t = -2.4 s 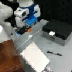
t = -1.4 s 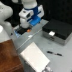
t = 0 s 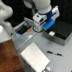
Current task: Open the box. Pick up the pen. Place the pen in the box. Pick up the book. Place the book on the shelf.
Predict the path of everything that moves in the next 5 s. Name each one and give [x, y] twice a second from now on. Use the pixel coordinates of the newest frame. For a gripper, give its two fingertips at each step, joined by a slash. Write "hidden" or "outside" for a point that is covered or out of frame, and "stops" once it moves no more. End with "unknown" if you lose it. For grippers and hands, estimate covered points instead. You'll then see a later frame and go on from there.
robot gripper: [45, 29]/[52, 24] [49, 32]/[54, 26] [51, 34]/[55, 28] [51, 35]/[54, 27] [52, 36]/[54, 28] [52, 36]/[54, 28] [52, 36]/[54, 28] [52, 36]/[54, 29] [52, 35]/[54, 30] [53, 35]/[53, 32] [53, 34]/[53, 32]

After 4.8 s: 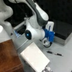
black hinged box lid: [59, 28] [59, 27] [59, 26] [60, 23] [61, 20] [62, 18] [62, 17] [63, 15] [64, 14] [65, 14] [66, 14]
robot gripper: [53, 34]/[53, 33] [53, 33]/[53, 31] [54, 30]/[54, 29] [56, 26]/[57, 25] [59, 21]/[60, 20] [61, 19]/[61, 17] [62, 16]/[63, 15] [64, 14]/[65, 13] [66, 12]/[67, 11] [67, 11]/[68, 10] [68, 11]/[68, 10]

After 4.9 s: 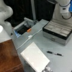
robot gripper: [68, 11]/[68, 10] [68, 11]/[68, 10] [65, 15]/[67, 10] [60, 19]/[63, 13] [55, 22]/[58, 16] [50, 28]/[53, 22] [47, 37]/[49, 31] [50, 40]/[51, 33] [53, 43]/[52, 36] [55, 46]/[54, 40] [57, 50]/[55, 43]

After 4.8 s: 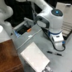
robot gripper: [56, 48]/[54, 42] [57, 52]/[55, 45] [57, 54]/[55, 48] [58, 56]/[55, 50] [58, 57]/[55, 51] [58, 57]/[55, 52] [57, 56]/[55, 53] [56, 54]/[56, 53] [56, 54]/[56, 53] [56, 53]/[56, 52] [56, 51]/[56, 49]

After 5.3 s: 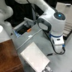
black pen: [55, 54] [55, 54] [55, 54] [55, 54] [55, 54] [55, 54] [55, 54] [55, 54] [55, 54] [54, 51] [54, 47]
robot gripper: [56, 49]/[55, 46] [57, 50]/[55, 44] [57, 53]/[55, 46] [57, 55]/[55, 49] [57, 56]/[55, 50] [57, 56]/[55, 50] [56, 57]/[55, 51] [56, 56]/[55, 52] [56, 55]/[55, 53] [56, 52]/[55, 50] [55, 48]/[55, 47]

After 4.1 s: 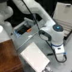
black pen: [55, 54] [54, 50] [54, 47] [53, 42] [52, 37] [53, 31] [54, 28] [56, 24] [59, 21] [60, 22] [60, 24]
robot gripper: [56, 54]/[55, 53] [55, 51]/[55, 50] [55, 47]/[55, 46] [55, 43]/[55, 42] [53, 38]/[54, 37] [54, 32]/[54, 31] [55, 29]/[56, 27] [57, 25]/[58, 24] [59, 22]/[60, 21] [60, 23]/[61, 22] [60, 25]/[60, 23]

